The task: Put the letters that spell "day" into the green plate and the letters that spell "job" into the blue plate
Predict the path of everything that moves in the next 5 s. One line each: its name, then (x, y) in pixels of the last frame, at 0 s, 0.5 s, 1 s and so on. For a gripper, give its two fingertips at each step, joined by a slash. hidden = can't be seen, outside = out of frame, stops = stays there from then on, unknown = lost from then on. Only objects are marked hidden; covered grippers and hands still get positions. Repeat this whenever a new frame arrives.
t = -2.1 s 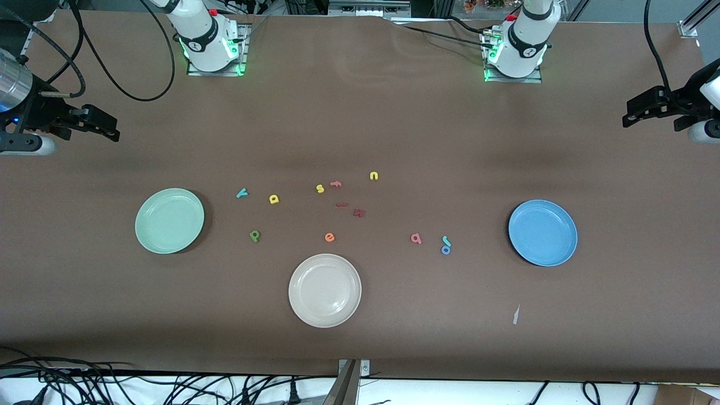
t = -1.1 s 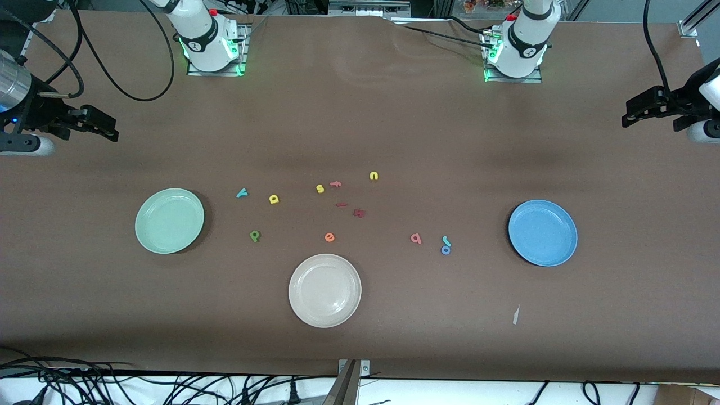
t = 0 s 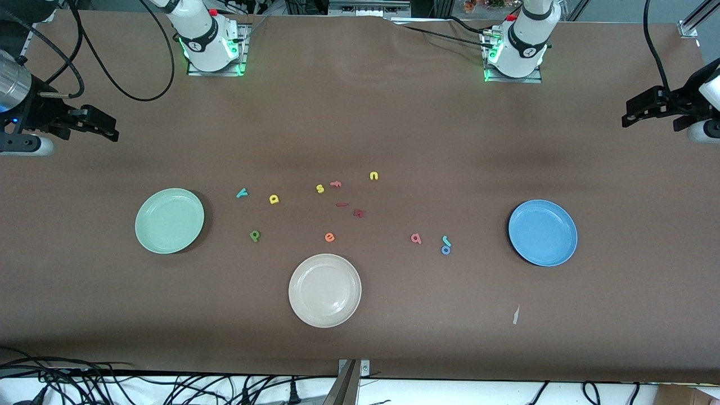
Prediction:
robot's right gripper: (72, 136)/(115, 138) (72, 136)/(116, 138) (72, 137)/(116, 138) (72, 137)/(116, 138) (72, 137)/(116, 138) (73, 137)/(116, 139) (73, 137)/(117, 139) (73, 137)/(117, 139) (74, 135)/(117, 137) (73, 138)/(117, 139) (103, 159)/(144, 159)

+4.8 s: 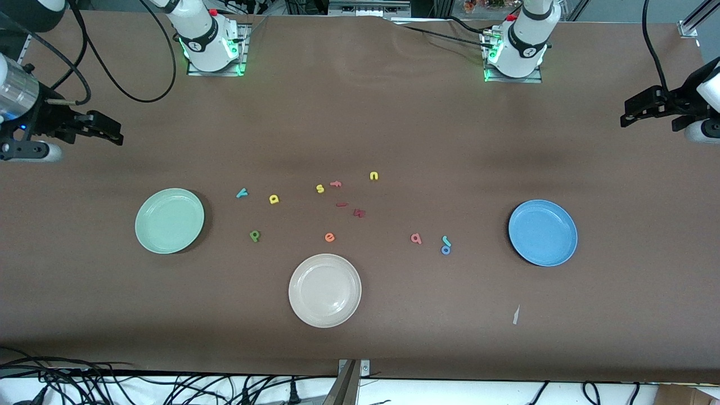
robot's left gripper: (623, 122)/(671, 126) (623, 122)/(671, 126) (621, 121)/(669, 126) (618, 121)/(666, 126) (618, 122)/(666, 127) (543, 166)/(586, 176) (466, 200)/(501, 207) (433, 209)/(465, 212) (442, 217)/(471, 225) (440, 223)/(468, 234) (441, 229)/(463, 240)
robot's right gripper: (78, 141)/(121, 142) (126, 170)/(165, 169) (183, 181)/(220, 177) (232, 191)/(264, 187) (243, 191)/(273, 185) (254, 202)/(281, 195) (262, 204)/(284, 197) (269, 204)/(283, 200) (272, 205)/(279, 202) (238, 209)/(247, 208) (182, 213)/(191, 212)

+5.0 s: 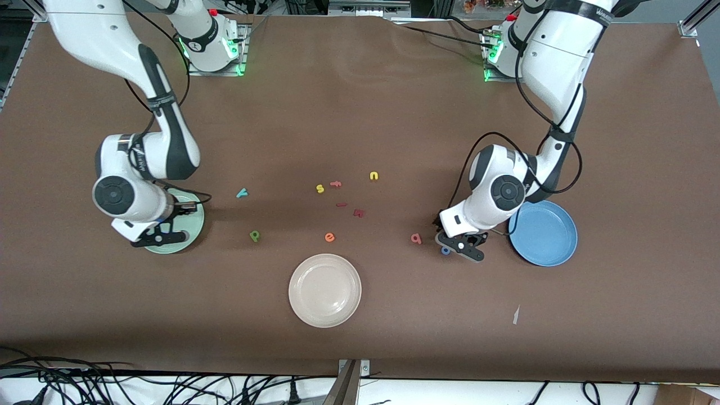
robot's left gripper: (439, 229)/(461, 240) (436, 231)/(459, 242) (444, 237)/(454, 242) (447, 239)/(451, 241) (450, 242)/(455, 244) (493, 240)/(497, 242) (530, 229)/(534, 232) (514, 226)/(528, 235) (449, 232)/(464, 241) (437, 243)/(451, 251) (435, 248)/(449, 255)
robot's right gripper: (178, 213)/(187, 212) (169, 214)/(184, 213) (174, 211)/(204, 211) (206, 200)/(236, 200) (223, 191)/(250, 190) (223, 193)/(250, 188) (226, 192)/(250, 187) (228, 193)/(249, 189) (230, 195)/(247, 191) stops

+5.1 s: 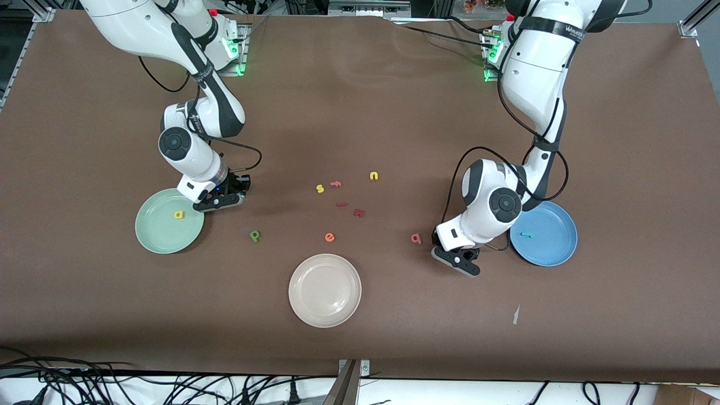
robot's left gripper: (437, 249)/(448, 255) (443, 251)/(452, 255) (499, 239)/(508, 244) (534, 223)/(543, 228) (513, 225)/(526, 233) (438, 222)/(452, 228) (414, 232)/(428, 236) (406, 235)/(421, 239) (405, 235)/(424, 239) (412, 238)/(421, 240) (429, 241)/(438, 243)

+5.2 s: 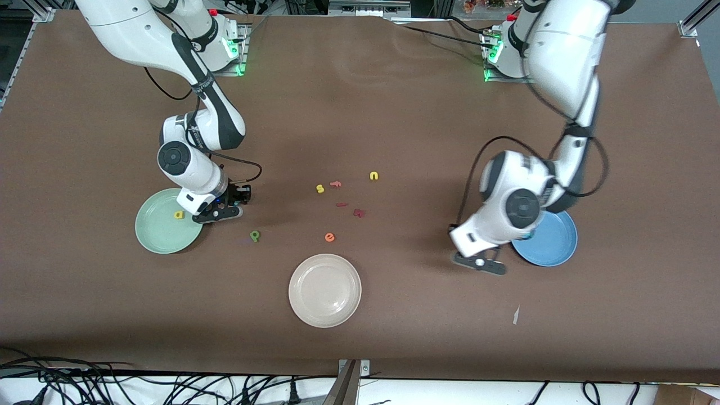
robot's left gripper: (458, 240)/(467, 243) (543, 225)/(552, 229) (541, 220)/(560, 228) (564, 198)/(597, 209) (597, 146)/(638, 158) (603, 86)/(652, 92) (608, 111)/(657, 115) (613, 120)/(661, 124) stops
robot's right gripper: (233, 204)/(245, 202) (234, 204)/(243, 202) (235, 204)/(242, 203) (236, 204)/(240, 203) (237, 204)/(240, 203) (236, 203)/(239, 203) (205, 208)/(208, 208) (177, 213)/(181, 213) (174, 217)/(197, 214) (191, 216)/(222, 214) (221, 221)/(252, 217)

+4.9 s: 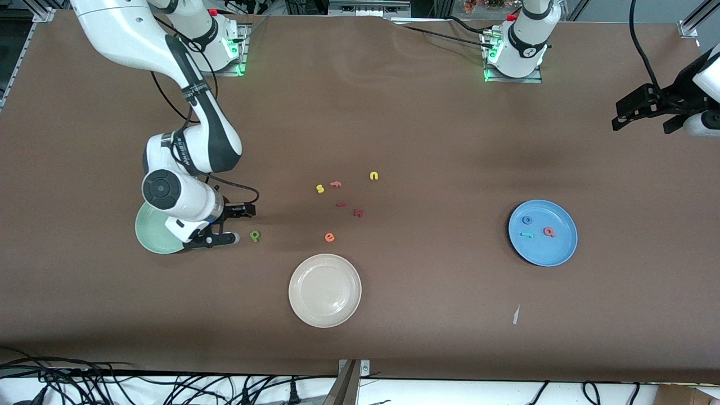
green letter a: (255, 235) (255, 235) hidden hidden (255, 235) (255, 235) (255, 235) (247, 236) (233, 235) (199, 231) hidden
robot's right gripper: (218, 219)/(249, 215) (226, 235)/(256, 227) (235, 237)/(262, 224) (240, 238)/(263, 225) (245, 238)/(261, 229) (246, 239)/(259, 231) (249, 238)/(258, 233) (251, 237)/(259, 233) (226, 233)/(235, 229) (190, 221)/(199, 218) (170, 221)/(194, 214)

